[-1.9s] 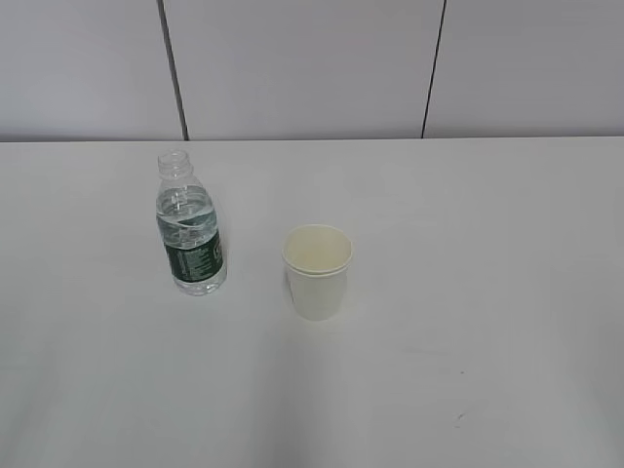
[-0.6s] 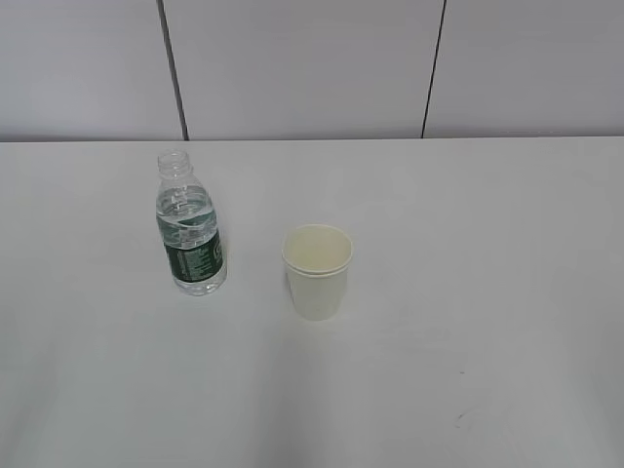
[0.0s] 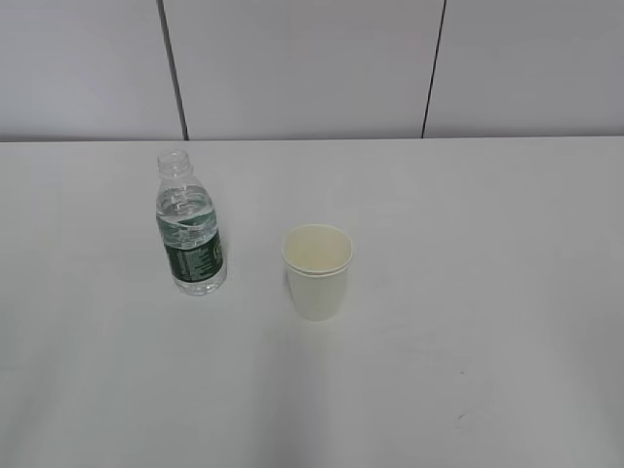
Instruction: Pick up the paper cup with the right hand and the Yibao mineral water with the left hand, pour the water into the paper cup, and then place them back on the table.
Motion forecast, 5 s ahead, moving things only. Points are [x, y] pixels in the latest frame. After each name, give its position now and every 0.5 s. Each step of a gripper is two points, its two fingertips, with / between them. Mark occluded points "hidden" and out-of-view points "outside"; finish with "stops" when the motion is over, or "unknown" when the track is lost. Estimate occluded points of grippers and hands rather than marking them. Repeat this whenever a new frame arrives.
robot's right gripper: outside outside [596, 273]/outside [505, 278]/[551, 253] [438, 316]/[471, 283] [396, 319]/[425, 278] [359, 320]/[388, 283] [347, 308]/[376, 276] [318, 301]/[346, 267] [297, 302]/[326, 269] [298, 288]/[327, 257]

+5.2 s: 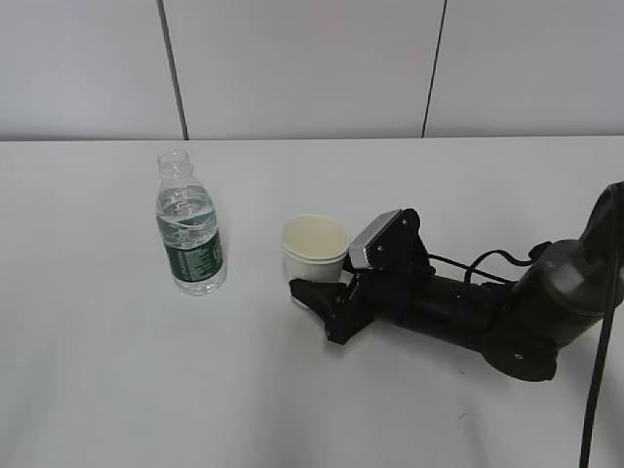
white paper cup: [315, 261] [315, 260] [317, 258] [319, 257] [320, 255] [322, 253] [325, 246] [329, 238] [333, 235] stops
robot's left gripper: outside outside outside outside outside/[47, 157] [58, 206]/[109, 213] [61, 234]/[105, 248] [106, 301]/[141, 318] [133, 272]/[164, 295] [149, 251]/[182, 280] [178, 223]/[211, 253]
robot's right gripper: [299, 286]/[327, 258] [300, 284]/[327, 258] [302, 281]/[329, 256] [303, 281]/[330, 255] [303, 281]/[330, 255] [307, 275]/[335, 251] [306, 267]/[335, 244] [314, 257]/[344, 237] [314, 256]/[345, 236] stops

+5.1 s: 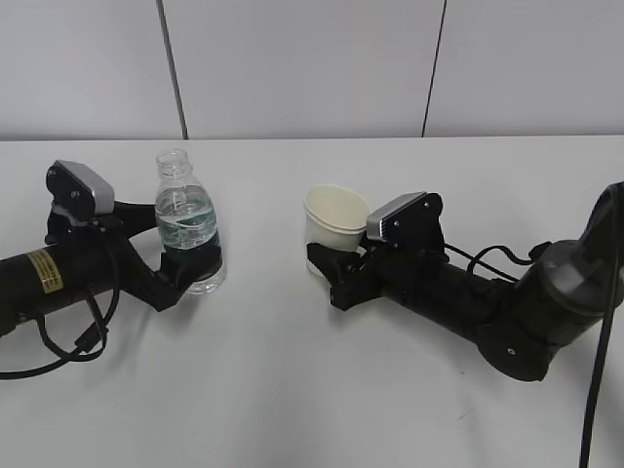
clear water bottle with green label: [190, 228] [190, 228] [189, 227] [189, 227] [187, 226] [185, 225] [184, 219] [184, 211] [184, 203] stops
white paper cup: [334, 232] [335, 231] [335, 230] [335, 230] [335, 230] [335, 230] [328, 236] [317, 245] [307, 254] [289, 267] [272, 266]
robot's left gripper: [177, 221]/[211, 250] [178, 242]/[211, 266] [185, 242]/[218, 266] [187, 240]/[219, 259] [190, 241]/[217, 258] [192, 242]/[215, 257] [192, 230]/[215, 246] [188, 219]/[210, 237] [188, 218]/[209, 240] [189, 213]/[208, 240] [187, 207]/[204, 235]
robot's right gripper: [316, 252]/[347, 232] [316, 250]/[347, 231] [316, 249]/[347, 230] [316, 249]/[347, 230] [316, 249]/[347, 230] [316, 249]/[347, 230] [316, 251]/[347, 232] [309, 264]/[338, 243] [291, 279]/[317, 256] [278, 297]/[300, 265] [265, 295]/[282, 260]

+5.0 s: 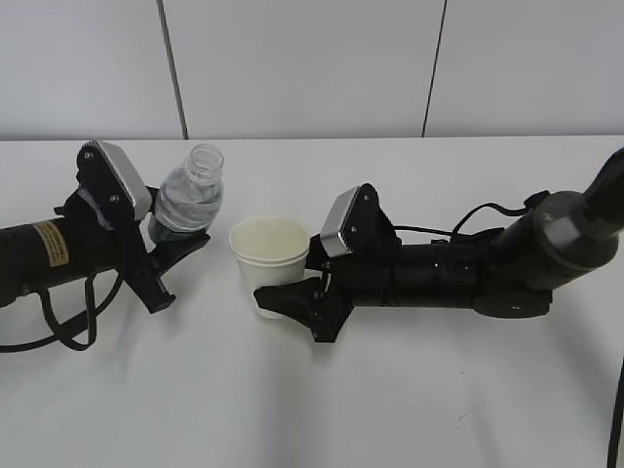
clear water bottle with green label: [185, 201] [184, 195] [183, 191] [181, 186] [182, 184] [184, 187] stops
white paper cup: [271, 266] [264, 271] [255, 278] [251, 278] [250, 280] [249, 283] [250, 285] [250, 294] stops
robot's left gripper: [185, 205]/[203, 234] [180, 190]/[197, 221] [181, 179]/[197, 212] [178, 170]/[190, 204] [174, 158]/[186, 192] [176, 154]/[185, 188] stops
robot's right gripper: [263, 297]/[280, 262] [257, 300]/[273, 266] [251, 309]/[264, 273] [247, 309]/[259, 273] [246, 311]/[257, 274] [246, 313]/[257, 276] [248, 316]/[259, 278] [250, 327]/[258, 287] stops

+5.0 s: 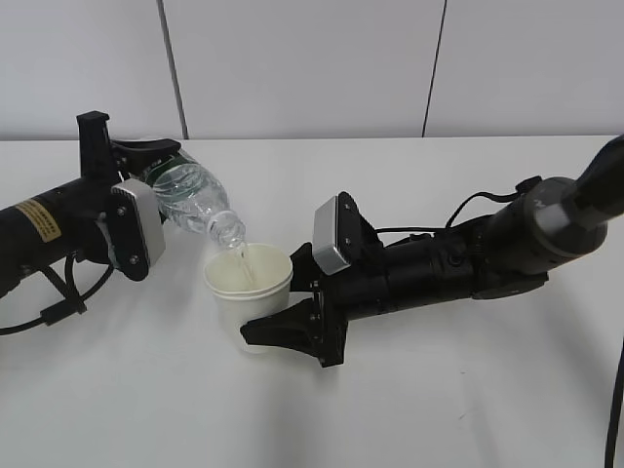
clear water bottle with green label: [185, 191] [185, 191] [185, 190] [185, 190] [185, 189] [185, 189] [183, 187] [175, 182] [167, 176] [171, 191] [187, 219]
white paper cup: [250, 295] [250, 296] [250, 296] [250, 298] [250, 299] [250, 299] [254, 293] [270, 268] [286, 242] [326, 220] [368, 217]
robot's left gripper: [178, 154]/[184, 186] [178, 153]/[184, 186] [178, 153]/[184, 185] [178, 152]/[184, 185] [178, 152]/[184, 184] [178, 151]/[184, 183] [177, 151]/[184, 184] [172, 151]/[189, 184] [166, 173]/[190, 194] [179, 212]/[201, 229] [195, 240]/[215, 257]
robot's right gripper: [251, 329]/[258, 288] [251, 330]/[258, 288] [251, 330]/[258, 289] [251, 330]/[258, 288] [252, 332]/[258, 290] [252, 333]/[258, 291] [251, 330]/[258, 289] [249, 311]/[259, 272] [261, 277]/[277, 244] [313, 236]/[335, 212] [354, 251]/[376, 228]

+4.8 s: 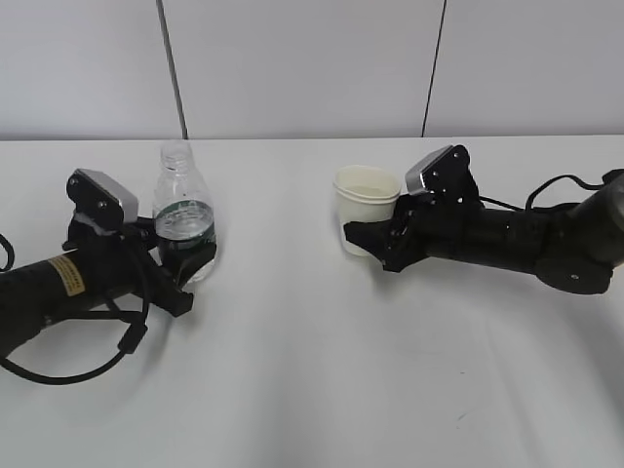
clear water bottle with green label: [184, 215] [190, 225] [195, 228] [203, 238] [211, 248] [215, 253] stops
white paper cup: [367, 210] [369, 227] [369, 234] [370, 238] [372, 241] stops
robot's left gripper: [191, 233]/[211, 249] [197, 242]/[217, 258] [202, 245]/[221, 263] [220, 261]/[236, 283] [225, 267]/[240, 290] [222, 265]/[242, 295] [185, 277]/[208, 305] [142, 302]/[168, 326] [61, 278]/[99, 291] [16, 273]/[59, 278] [10, 262]/[52, 266]
robot's right gripper: [351, 234]/[374, 213] [354, 252]/[376, 226] [352, 260]/[373, 232] [352, 271]/[373, 244] [355, 265]/[379, 239] [353, 269]/[381, 238] [362, 287]/[392, 258] [408, 295]/[445, 273] [496, 268]/[546, 261] [511, 242]/[561, 238] [506, 187]/[555, 185]

